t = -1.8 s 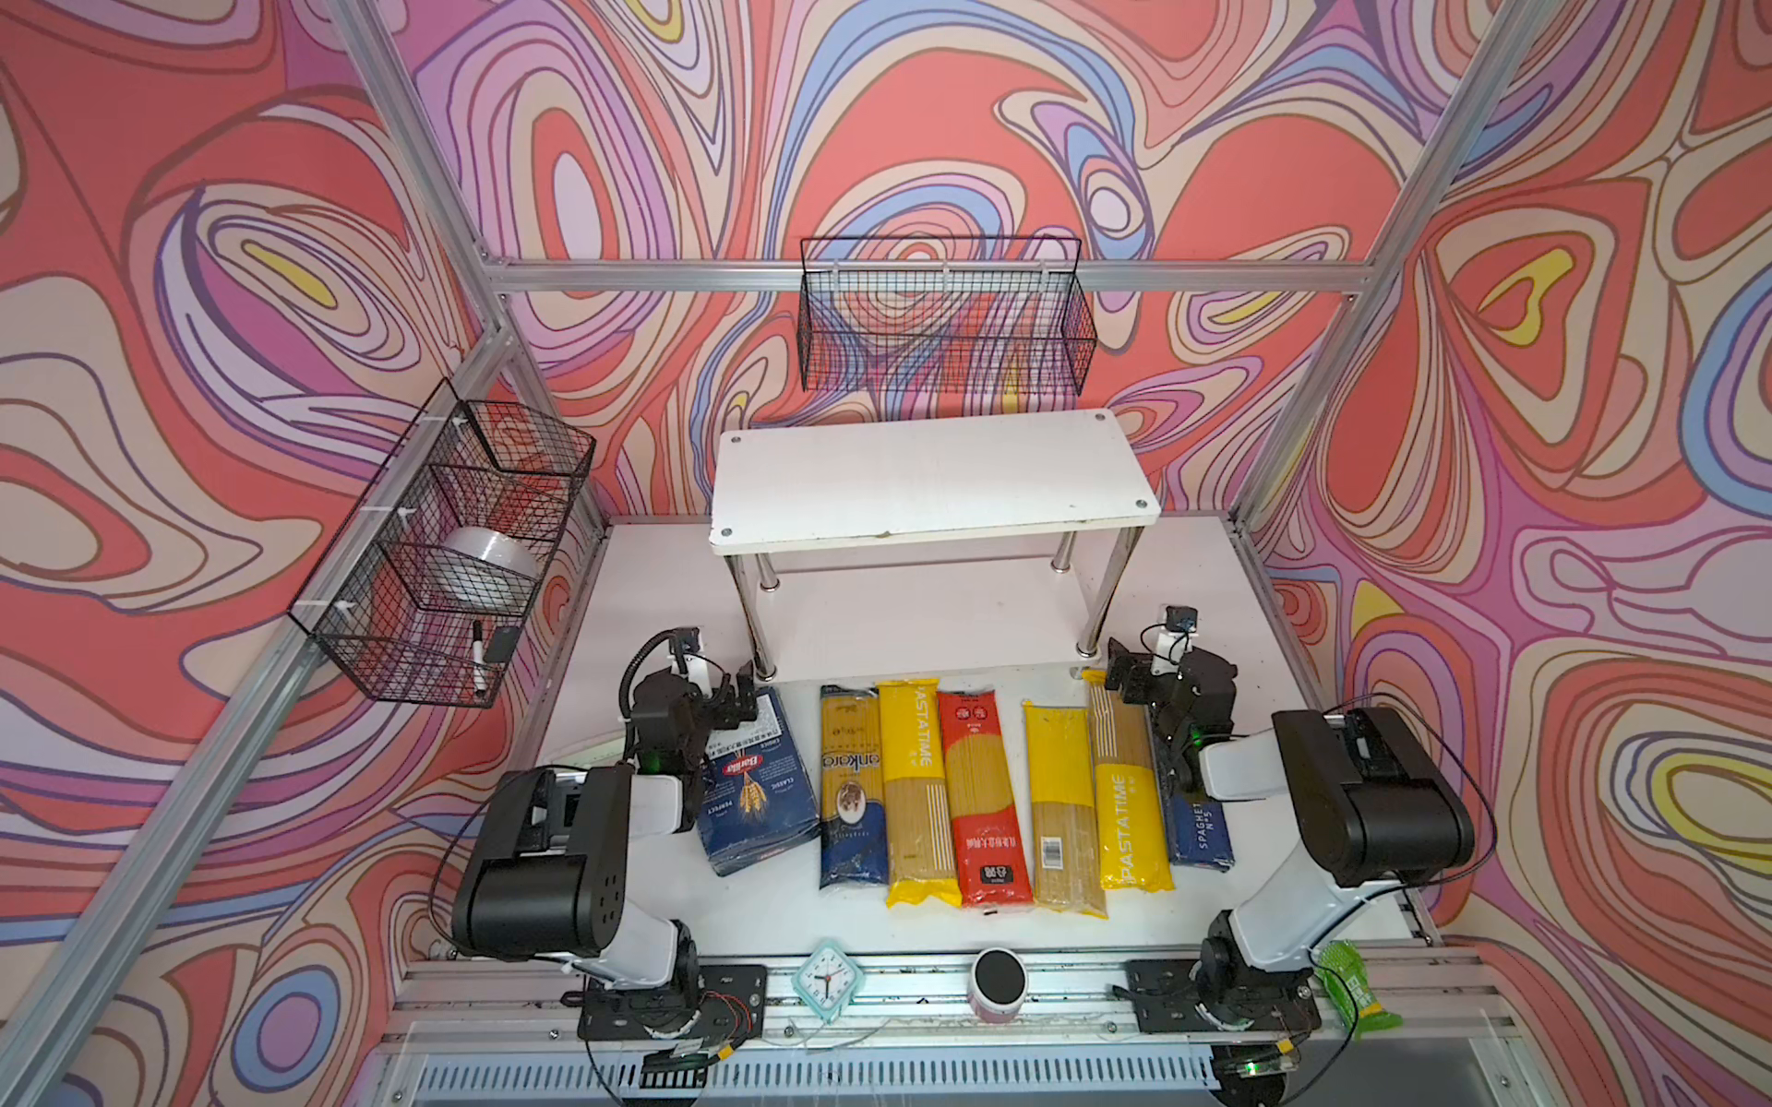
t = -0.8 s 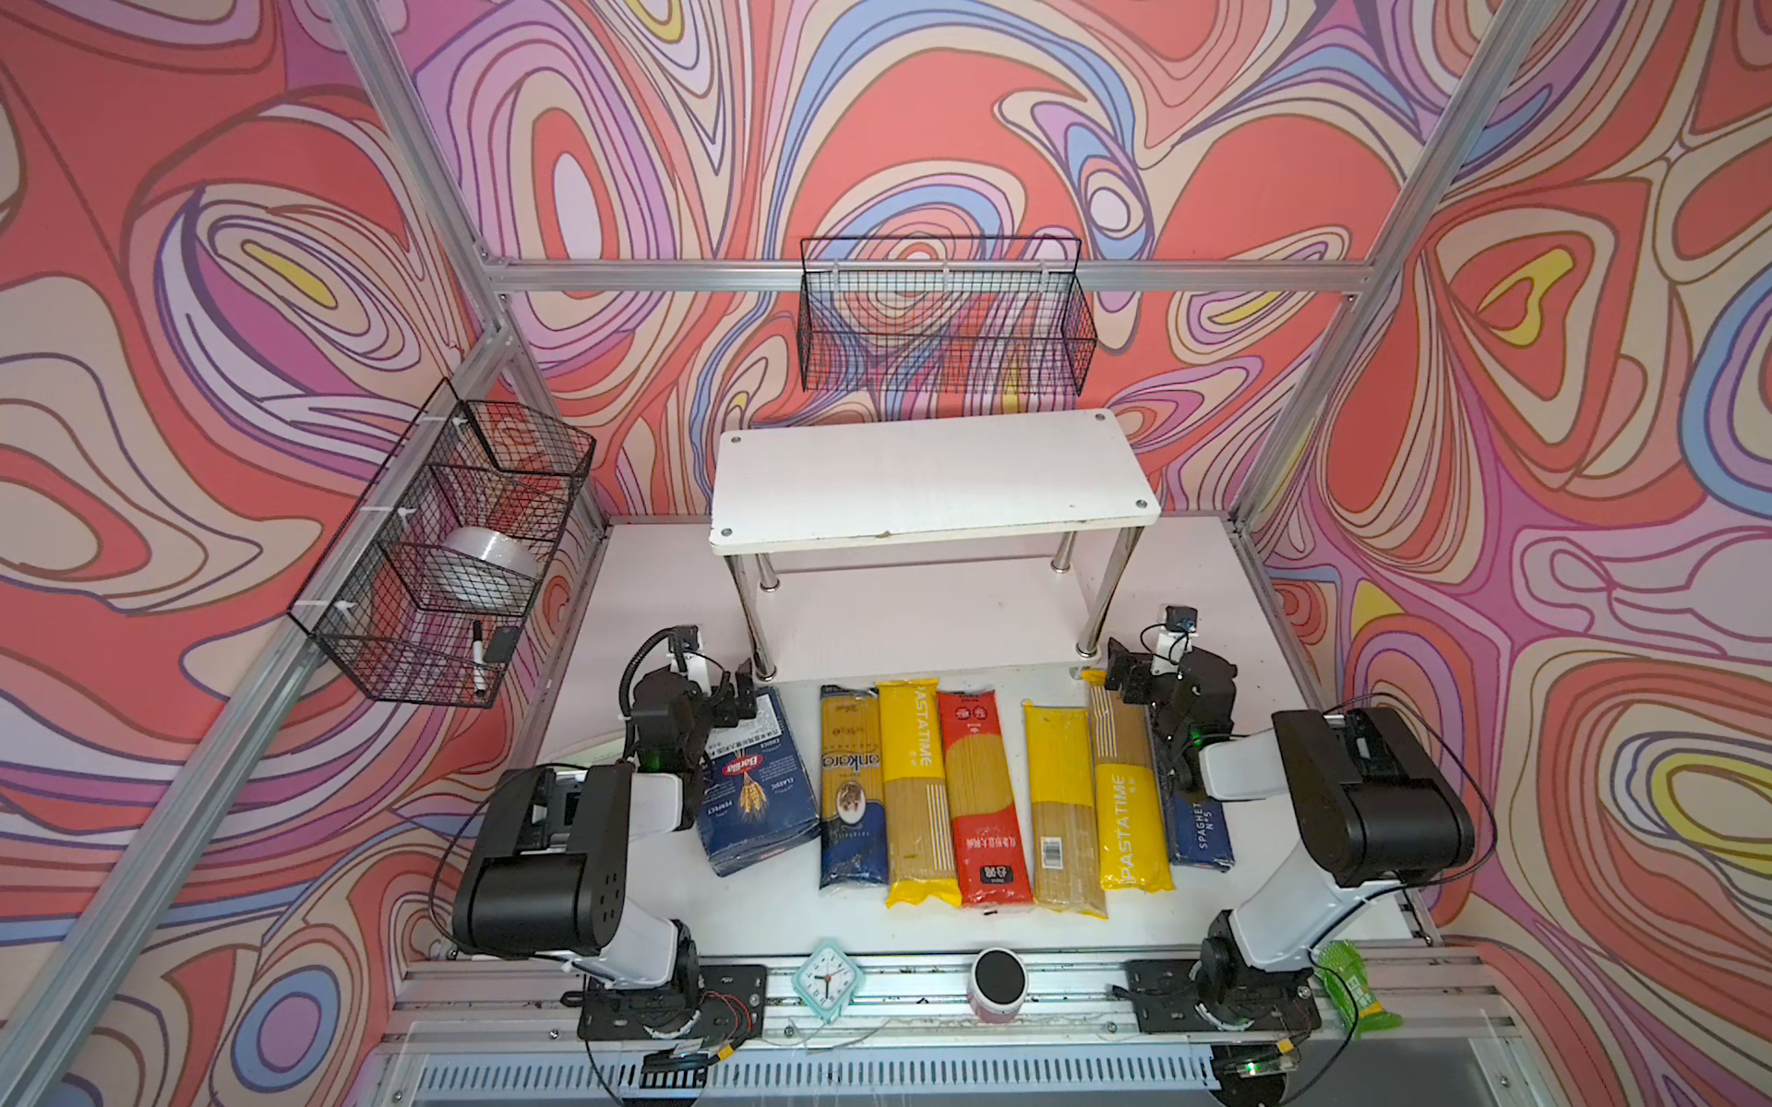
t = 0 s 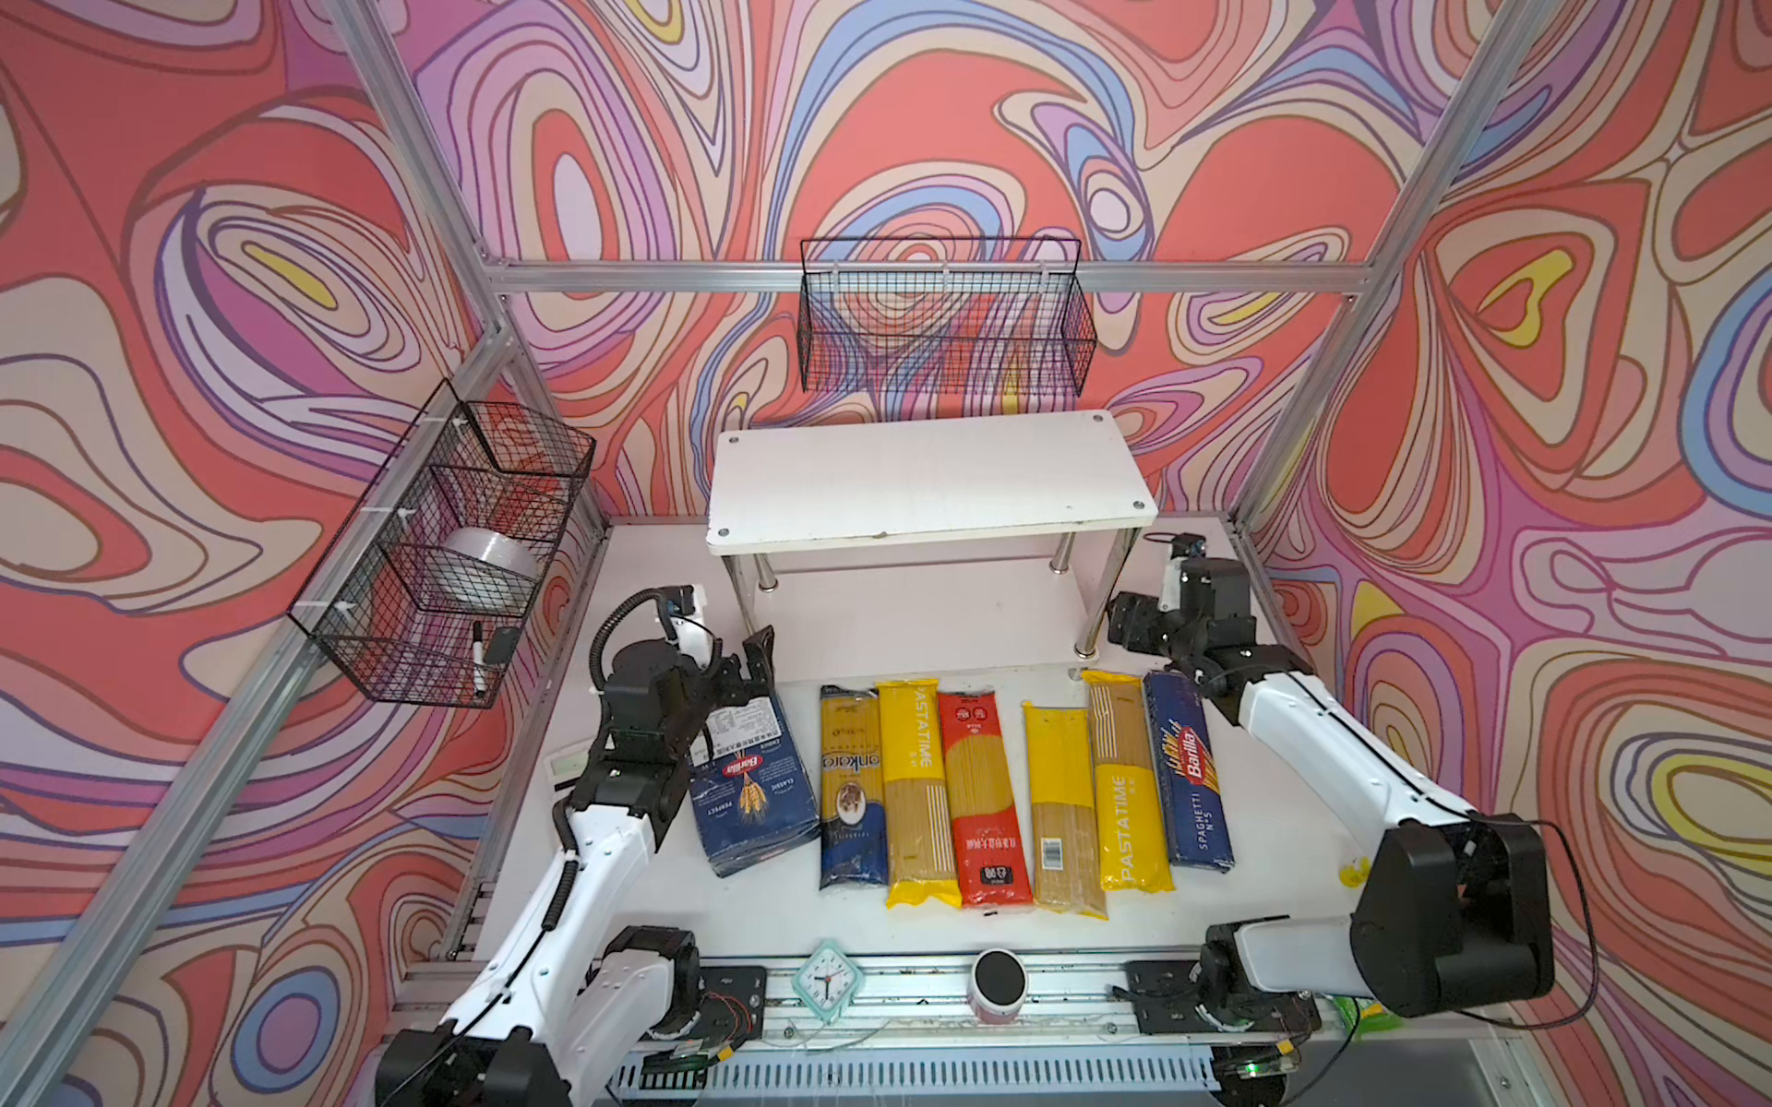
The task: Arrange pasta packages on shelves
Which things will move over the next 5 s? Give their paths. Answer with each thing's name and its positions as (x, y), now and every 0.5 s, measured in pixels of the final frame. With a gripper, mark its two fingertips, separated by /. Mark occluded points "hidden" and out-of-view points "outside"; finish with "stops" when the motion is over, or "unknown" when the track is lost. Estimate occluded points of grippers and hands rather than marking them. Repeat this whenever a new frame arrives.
yellow spaghetti bag with barcode: (1063, 808) (1063, 808) (1063, 808) (1063, 808) (1063, 808) (1063, 808) (1063, 808) (1061, 806) (1060, 803) (1056, 792) (1046, 768)
robot's left gripper: (698, 629)/(768, 629) (727, 670)/(793, 669) (735, 721)/(798, 721) stops
robot's right gripper: (1108, 605)/(1161, 614) (1076, 689)/(1126, 696) (1049, 757)/(1102, 763) (1043, 797)/(1100, 800) (1034, 796)/(1088, 800) (1034, 799)/(1090, 803) (1037, 799)/(1084, 802) (1046, 795)/(1071, 797) (1044, 792)/(1067, 793) (1043, 790)/(1063, 788) (1033, 761)/(1050, 757)

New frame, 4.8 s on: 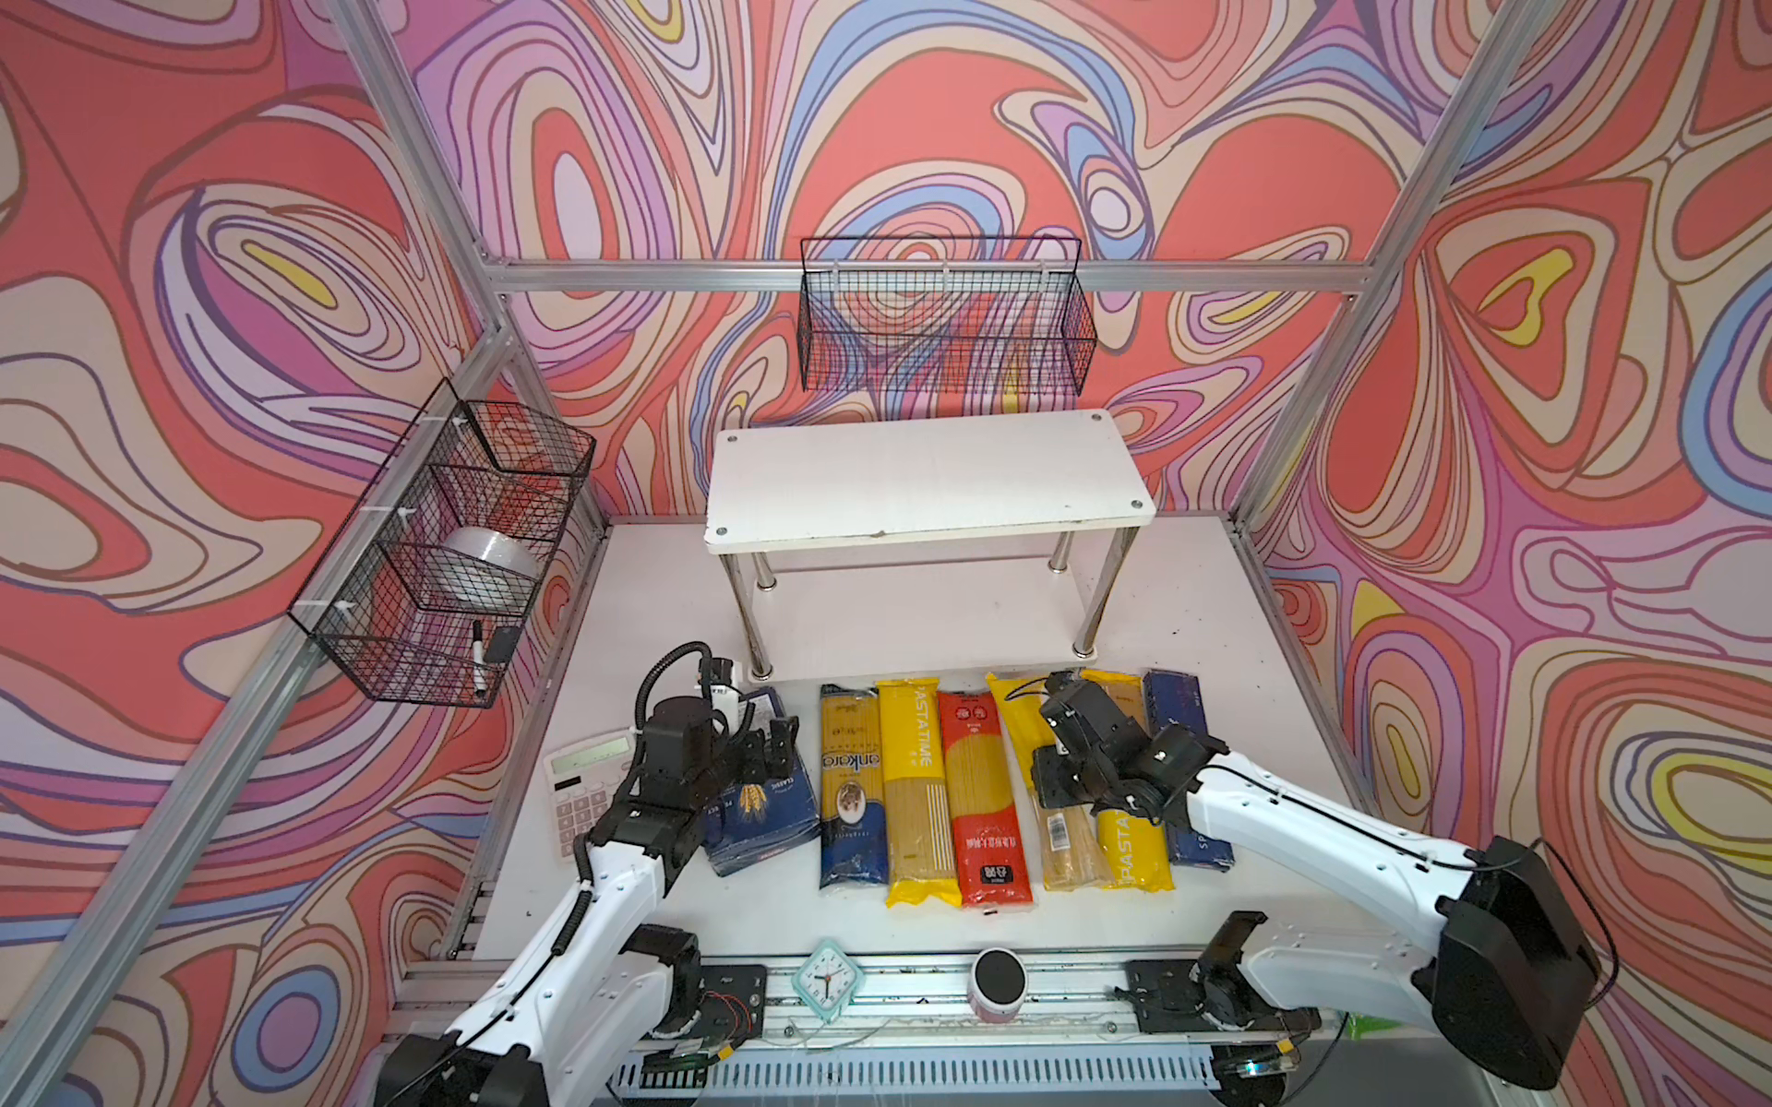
yellow spaghetti bag with barcode: (1052, 783) (1033, 742) (1015, 709) (1001, 669) (982, 608) (996, 534) (1036, 473) (1063, 450) (1080, 437) (1084, 440) (1087, 451)
robot's right gripper: (1035, 774)/(1053, 772) (1022, 729)/(1038, 723) (1008, 719)/(1022, 711) (993, 681)/(1005, 671) (966, 615)/(979, 605) (984, 537)/(1000, 530) (1024, 477)/(1042, 471) (1053, 449)/(1071, 445) (1070, 432)/(1088, 429) stops

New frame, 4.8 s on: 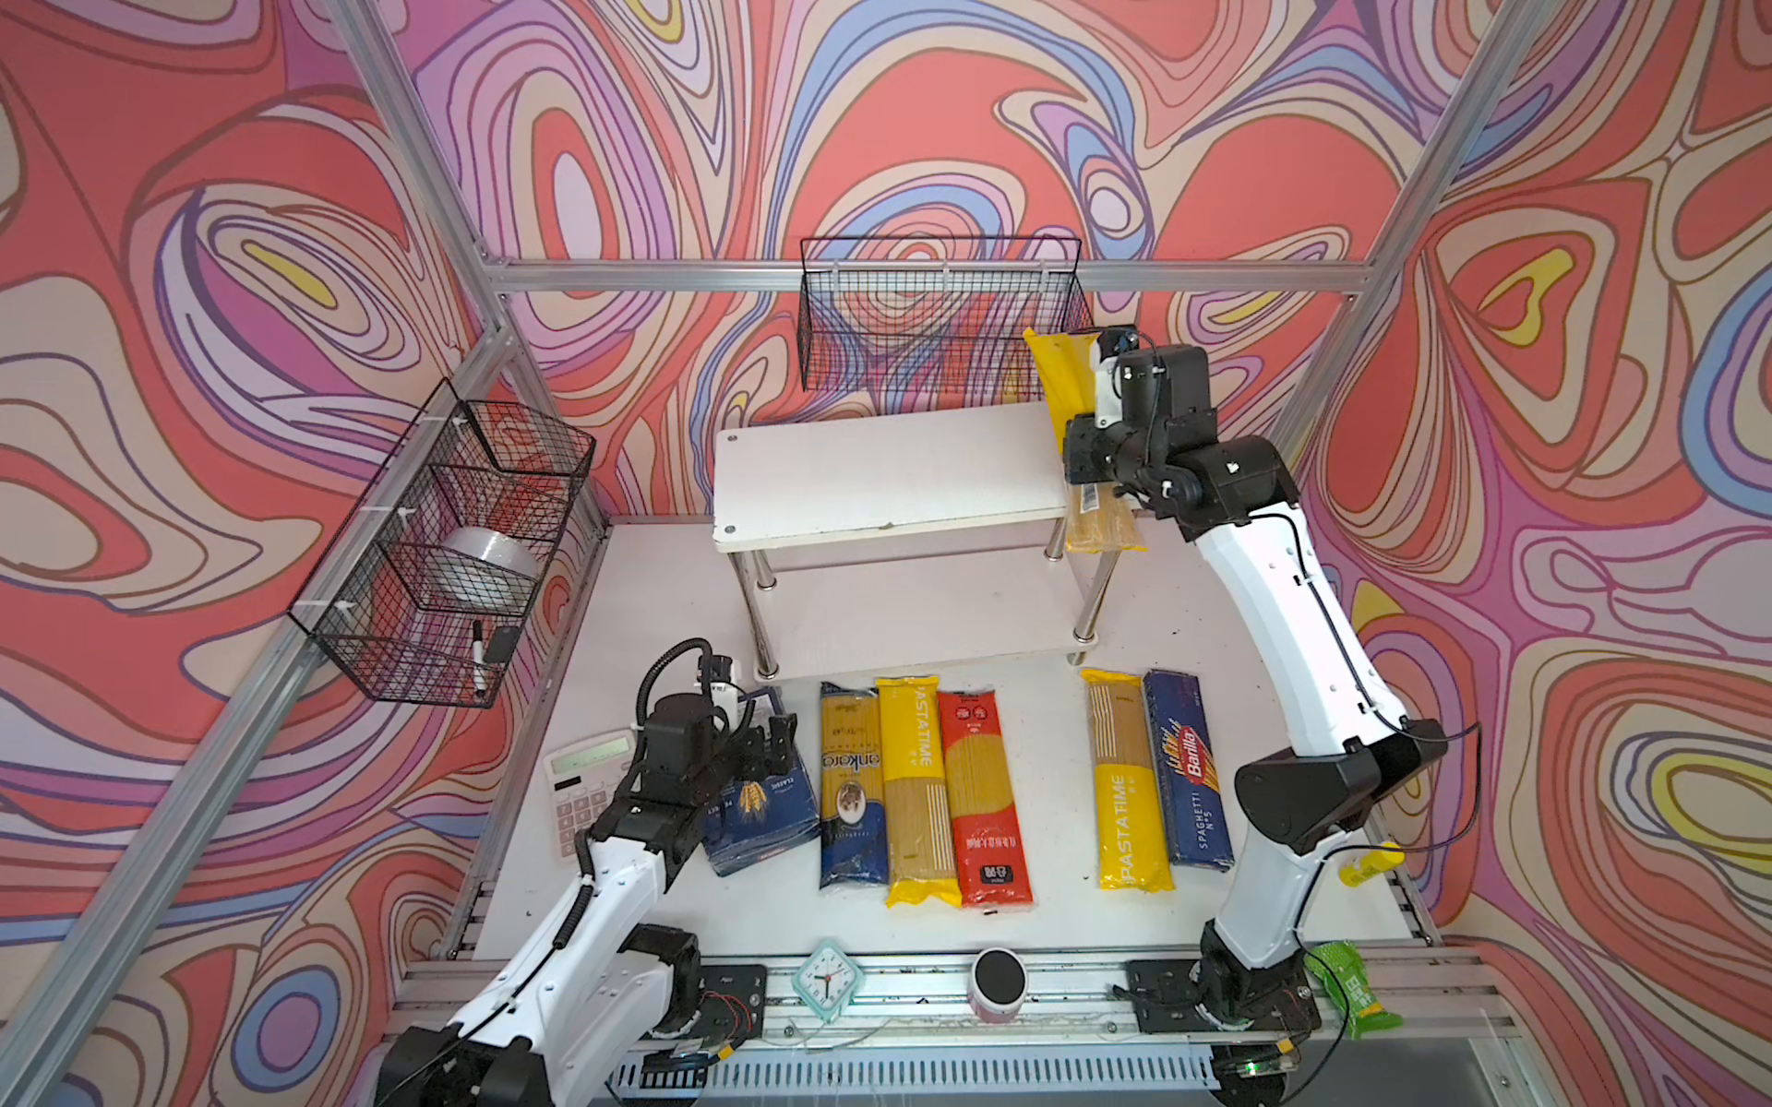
robot's right gripper: (1074, 435)/(1092, 433) (1071, 441)/(1100, 438) (1065, 458)/(1109, 455) (1097, 451)/(1144, 446) (1083, 564)/(1121, 557) (1063, 575)/(1102, 569) (1058, 571)/(1097, 566) (1083, 623)/(1122, 616) (1096, 694)/(1141, 695) (1095, 728)/(1143, 734) (1092, 732)/(1142, 739)

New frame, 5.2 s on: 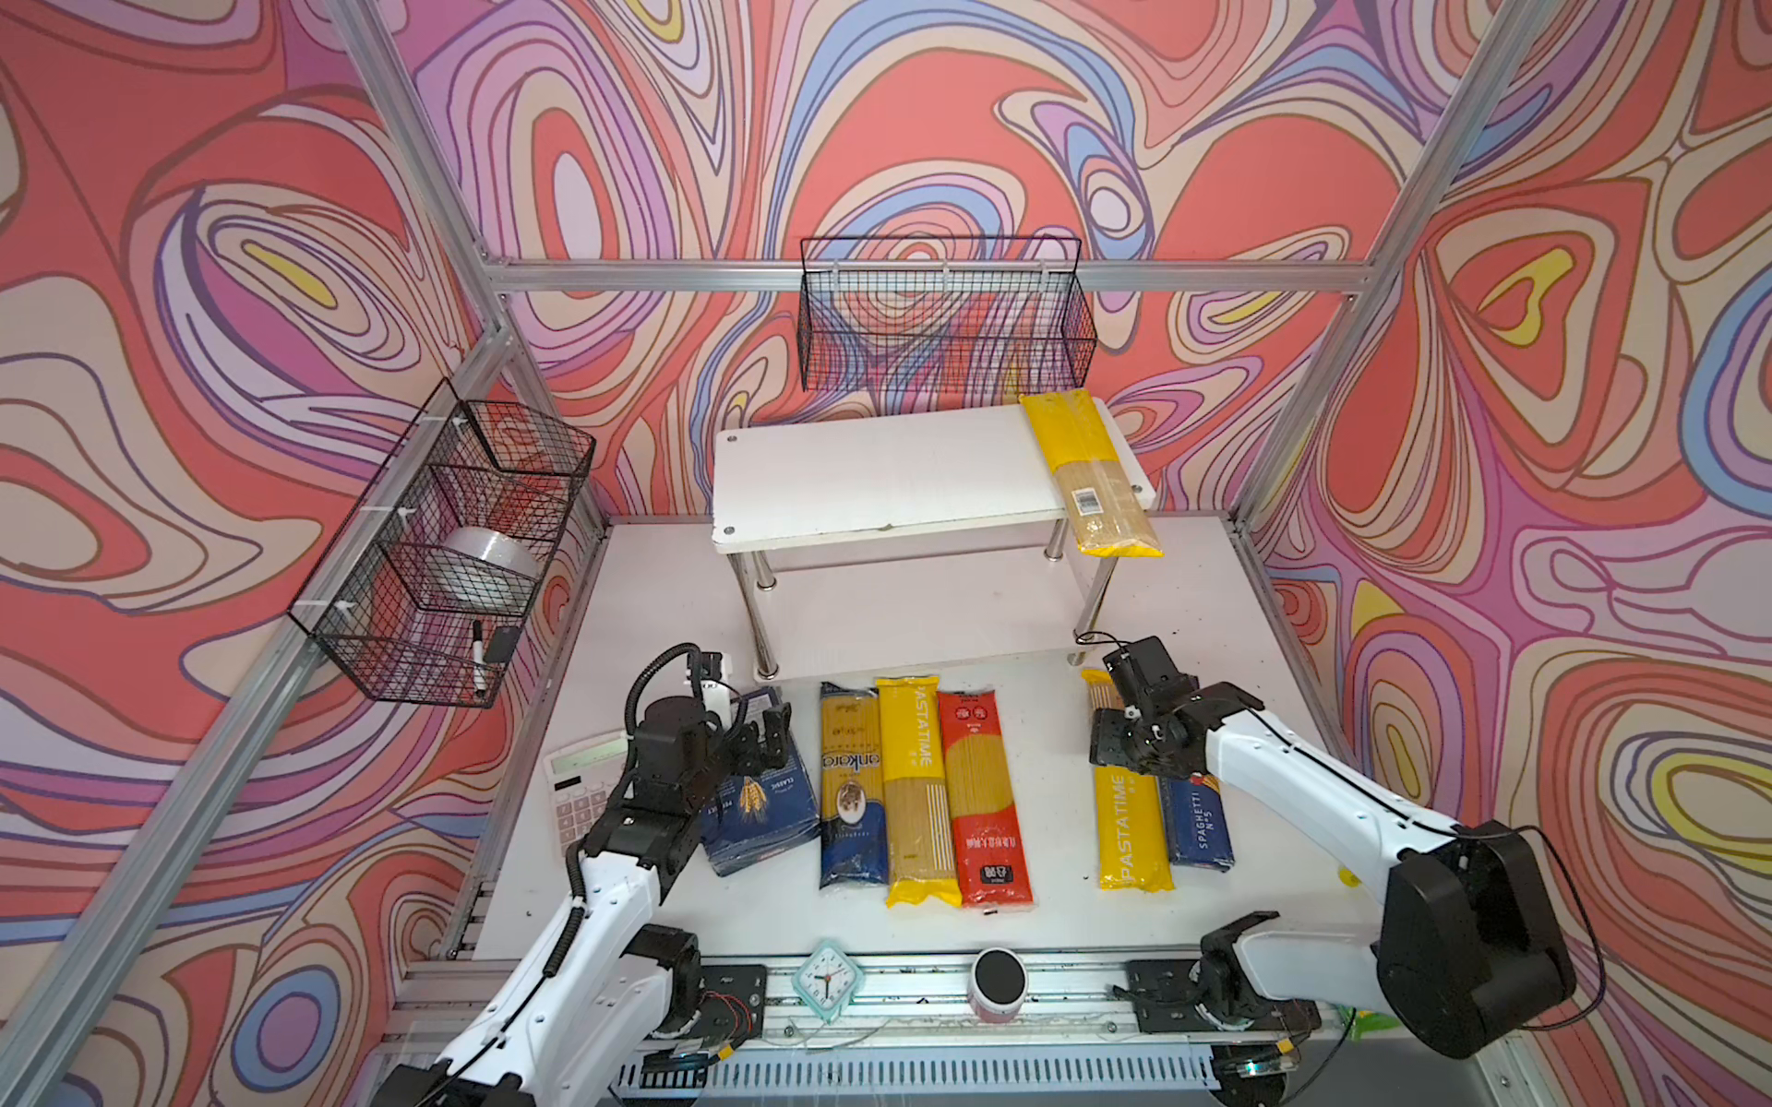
robot's right gripper: (1099, 745)/(1150, 754) (1097, 757)/(1149, 770) (1096, 758)/(1148, 773) (1084, 758)/(1134, 774) (1063, 758)/(1107, 775) (1076, 741)/(1121, 757) (1073, 758)/(1127, 777) (1071, 768)/(1129, 788) (1065, 763)/(1123, 782) (1071, 766)/(1119, 780) (1087, 771)/(1110, 778)

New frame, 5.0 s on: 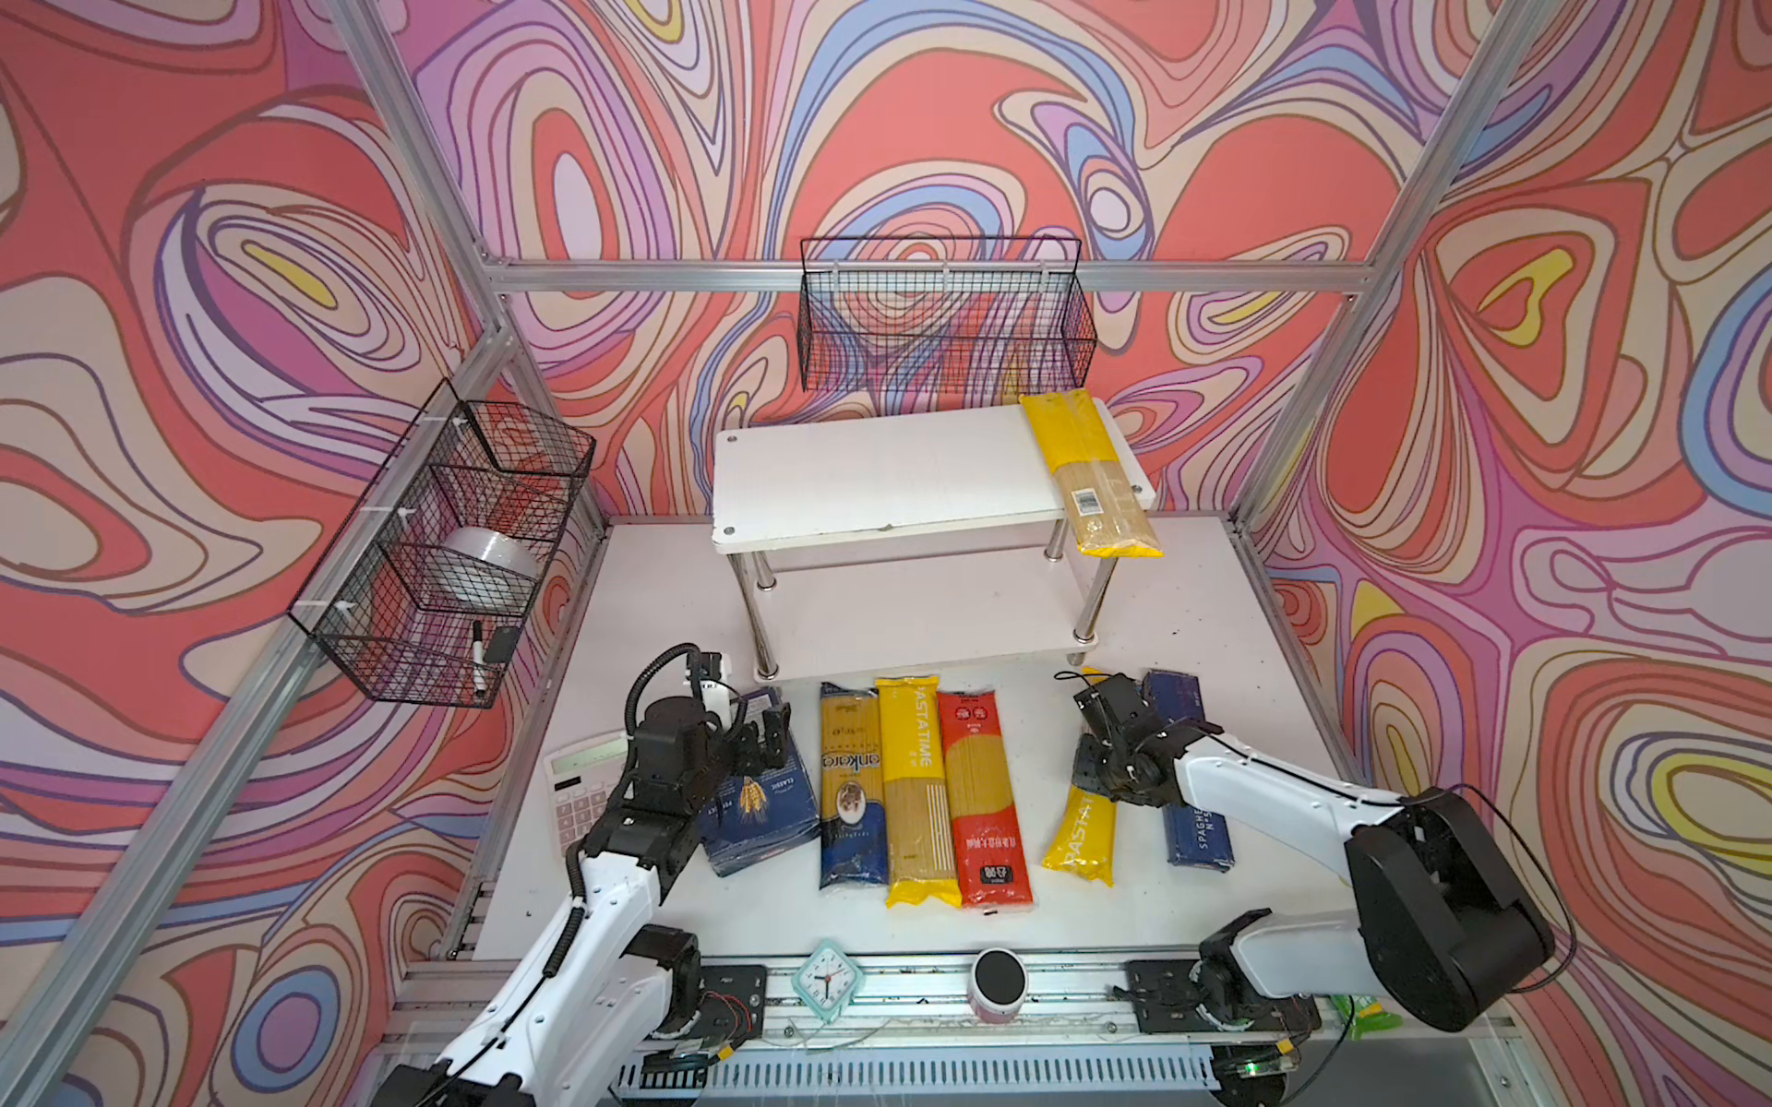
yellow Pastatime spaghetti bag: (1094, 778) (1093, 773) (1064, 760) (1003, 746) (972, 729) (973, 682) (980, 648) (977, 574) (993, 520) (997, 469) (1010, 453)
robot's right gripper: (1087, 771)/(1110, 778) (1089, 774)/(1104, 777) (1067, 742)/(1078, 744) (985, 733)/(994, 732) (962, 719)/(971, 716) (967, 681)/(977, 677) (973, 641)/(984, 637) (964, 569)/(976, 564) (988, 510)/(1000, 507) (990, 464)/(1002, 461) (1006, 446)/(1018, 445)

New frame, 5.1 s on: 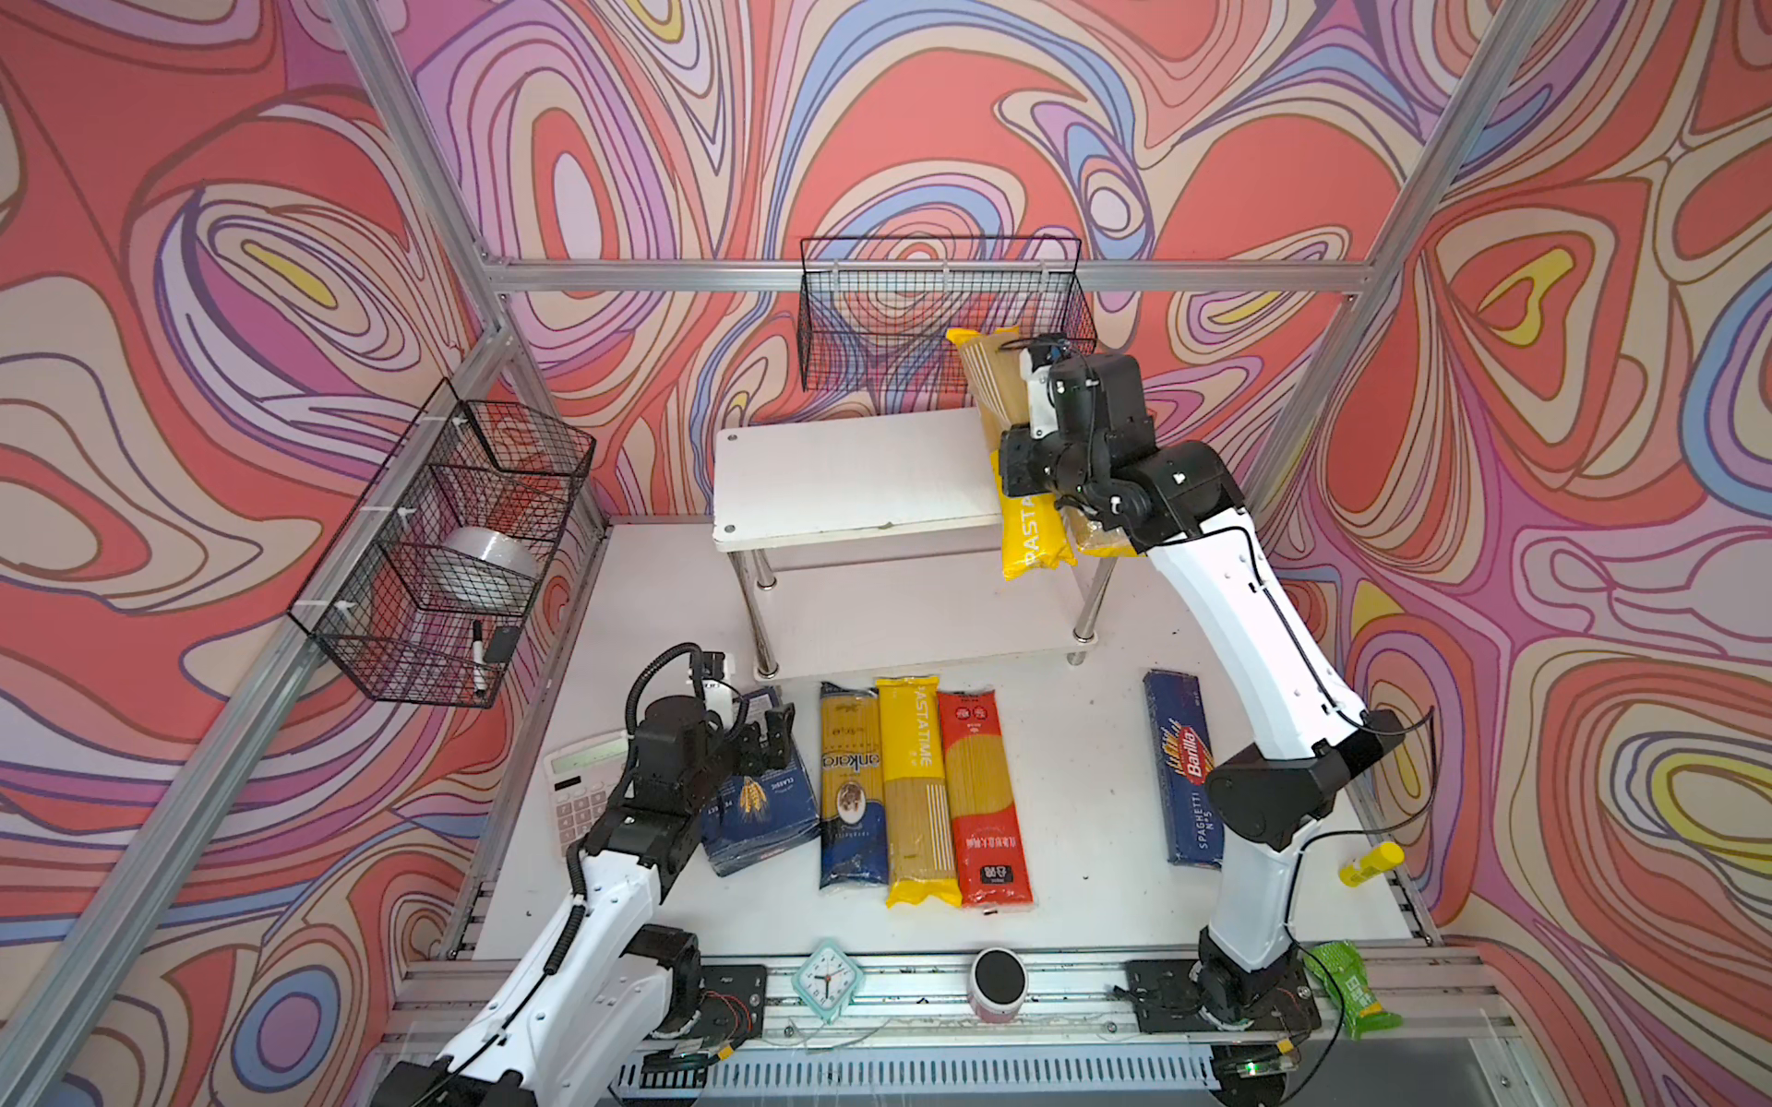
robot's left gripper: (724, 706)/(791, 708) (725, 706)/(792, 708) (725, 706)/(792, 708) (725, 706)/(792, 708) (725, 706)/(792, 708) (725, 706)/(791, 708) (725, 706)/(791, 708) (725, 706)/(791, 708) (724, 706)/(791, 708) (730, 704)/(796, 709) (781, 698)/(835, 714)
robot's right gripper: (1008, 444)/(1020, 443) (1006, 442)/(1027, 440) (1001, 443)/(1029, 441) (1008, 445)/(1040, 443) (1012, 460)/(1042, 456) (981, 482)/(1010, 479) (979, 469)/(1006, 463) (898, 610)/(914, 587) (957, 737)/(976, 717) (1009, 754)/(1037, 744) (1063, 731)/(1097, 733)

